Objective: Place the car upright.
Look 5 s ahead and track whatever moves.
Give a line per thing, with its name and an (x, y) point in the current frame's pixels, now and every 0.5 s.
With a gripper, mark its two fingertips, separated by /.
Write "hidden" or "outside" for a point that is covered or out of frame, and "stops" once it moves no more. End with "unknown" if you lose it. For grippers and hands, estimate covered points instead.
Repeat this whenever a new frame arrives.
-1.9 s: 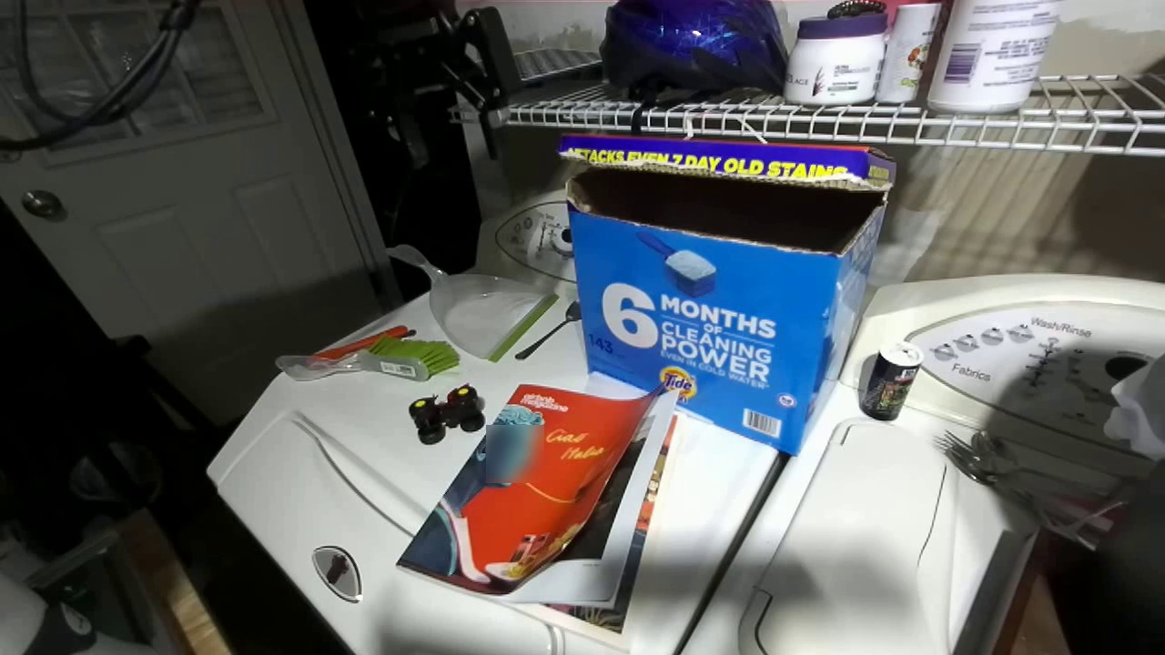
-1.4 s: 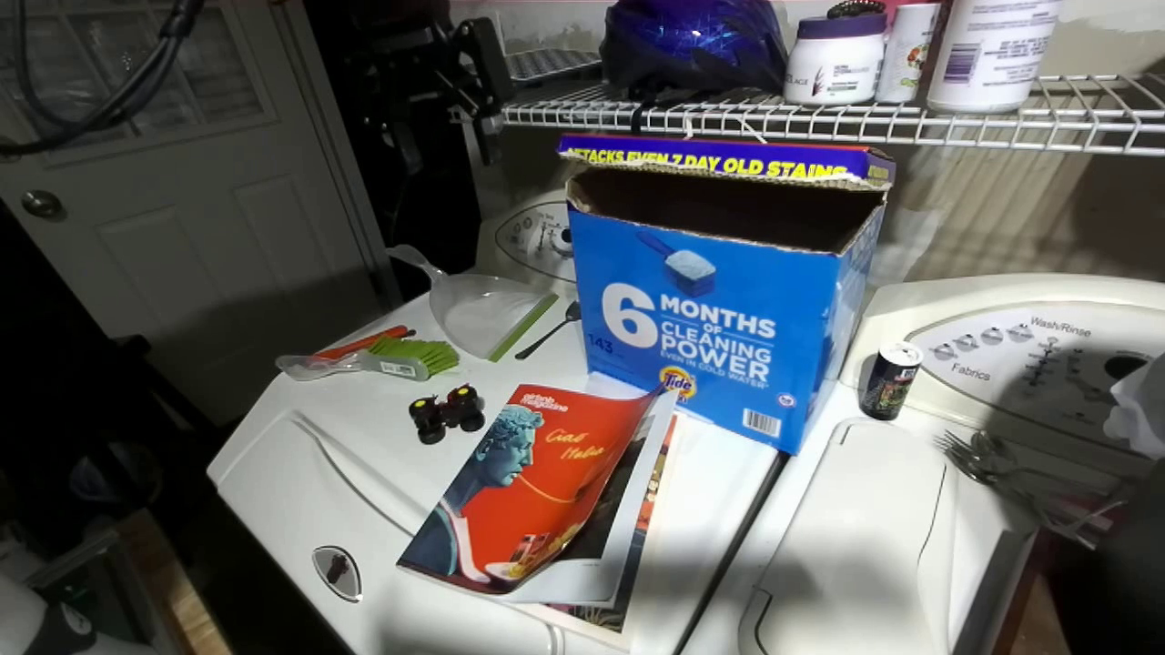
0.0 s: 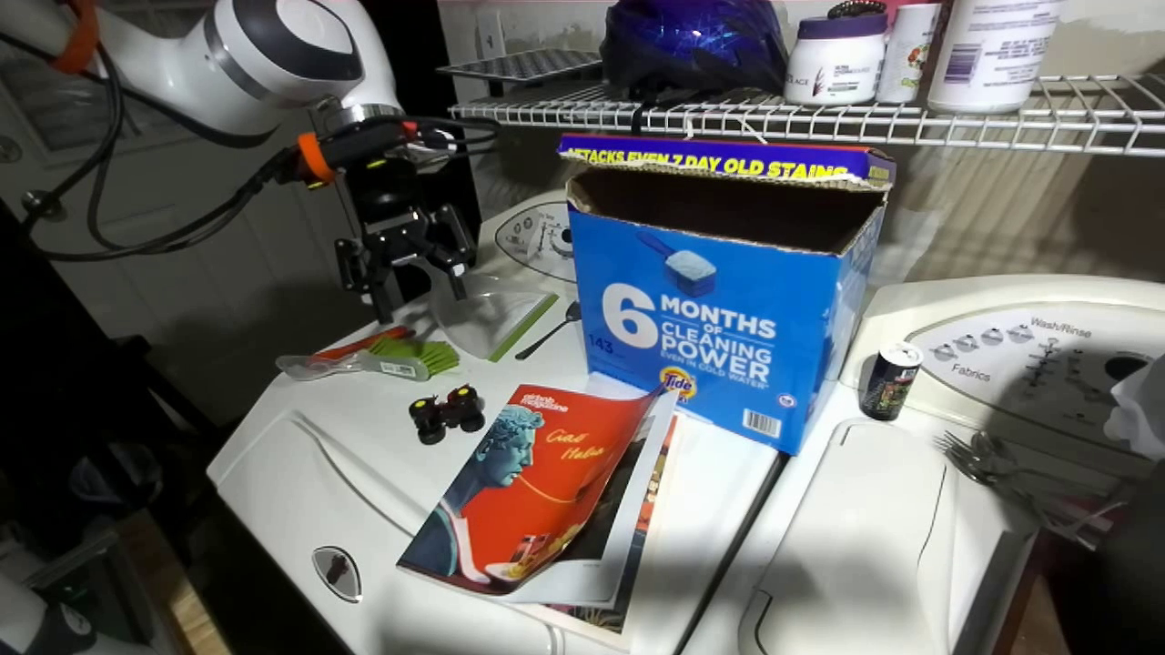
black toy monster truck: (446, 413) (446, 413) (446, 413) (455, 411) (466, 408) (473, 402) (459, 388) (435, 372) (404, 367) (394, 374) (393, 380)
gripper: (460, 299)/(392, 321) (468, 322)/(399, 341) (480, 360)/(414, 375) (491, 395)/(426, 407) (503, 406)/(440, 415) (493, 417)/(454, 422) (476, 404)/(440, 402) (445, 389)/(413, 379) (403, 387)/(374, 368) (404, 395)/(366, 356) (430, 393)/(384, 346)

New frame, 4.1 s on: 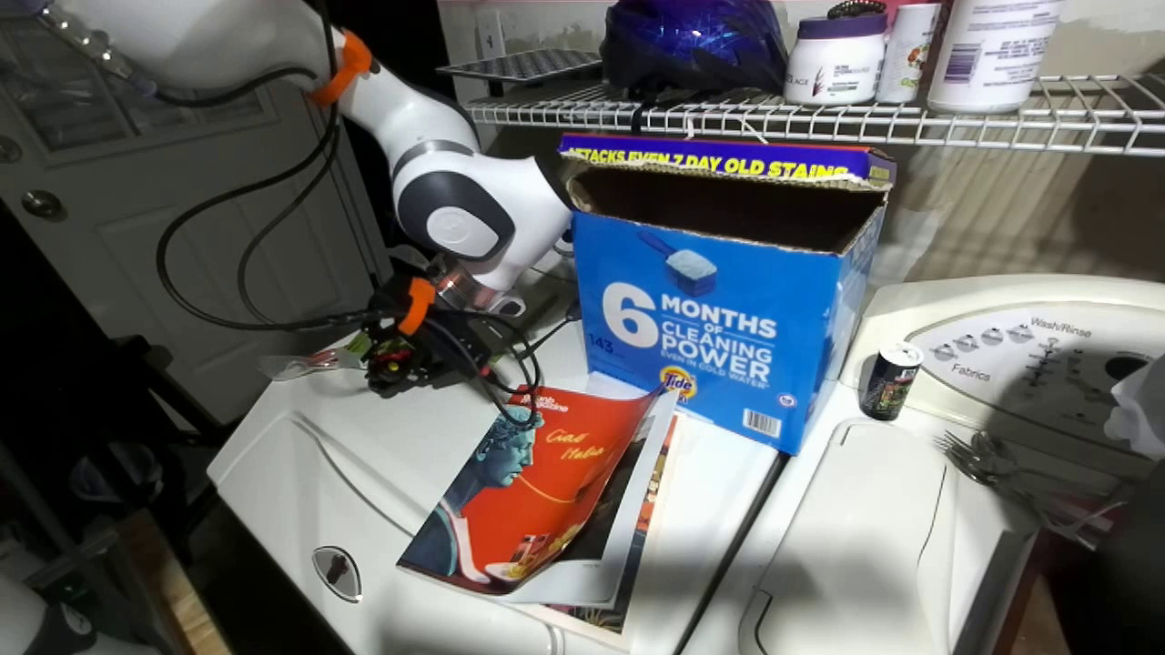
gripper: (394, 385)/(366, 364) (414, 397)/(370, 352) (436, 388)/(387, 343) (439, 376)/(385, 337) (445, 392)/(391, 351) (438, 373)/(386, 337) (429, 361)/(382, 331) (432, 368)/(382, 348) (426, 373)/(387, 361) (425, 378)/(392, 369) (424, 378)/(400, 371)

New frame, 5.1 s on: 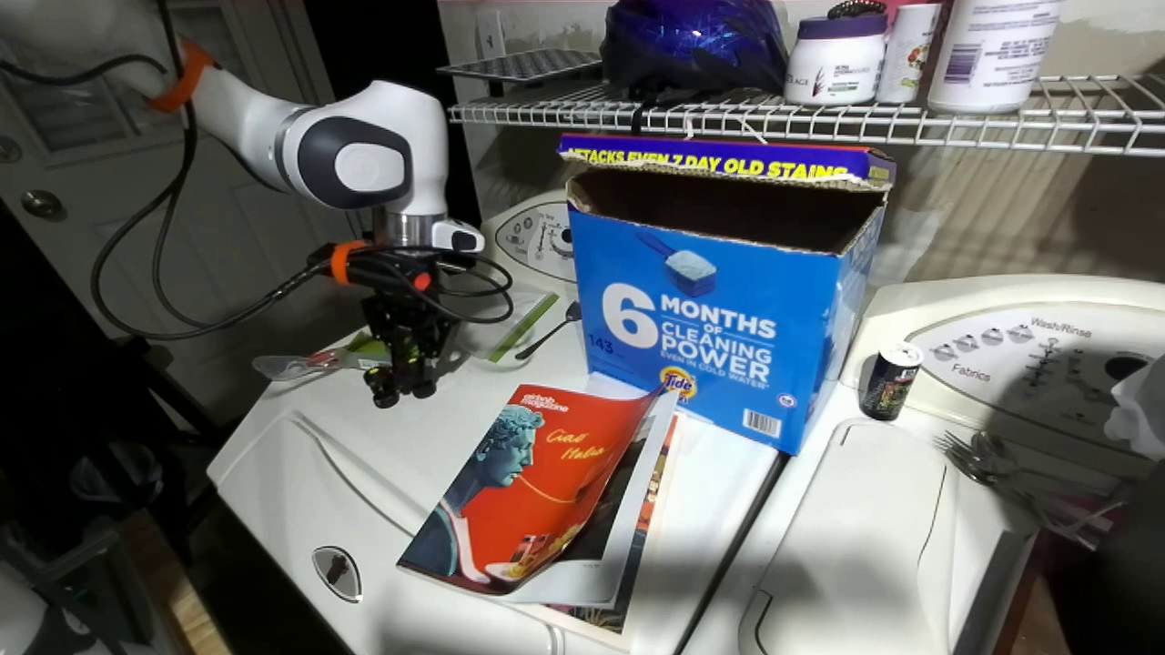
black toy monster truck: (401, 380) (437, 369) (464, 353) (462, 348) (459, 353) (463, 338) (456, 352) (454, 362) stops
gripper: (425, 379)/(401, 372) (470, 368)/(446, 363) (481, 348)/(456, 345) (477, 339)/(451, 336) (474, 346)/(447, 345) (474, 339)/(447, 336) (475, 357)/(449, 349) (476, 367)/(451, 358) (477, 362)/(453, 354) (472, 349)/(447, 343) (468, 349)/(443, 344)

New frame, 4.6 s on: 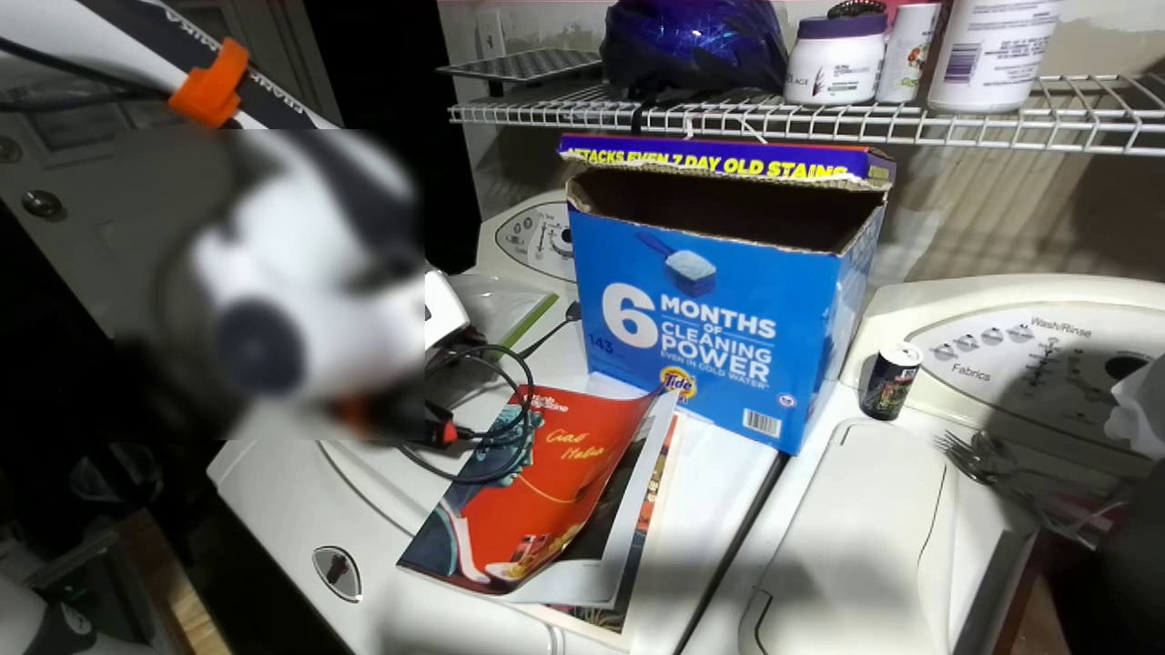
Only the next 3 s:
gripper: (471, 346)/(445, 341) (468, 349)/(442, 344) (477, 364)/(440, 357) (490, 377)/(431, 371) (474, 374)/(414, 369) (464, 386)/(403, 379) (461, 359)/(399, 355)

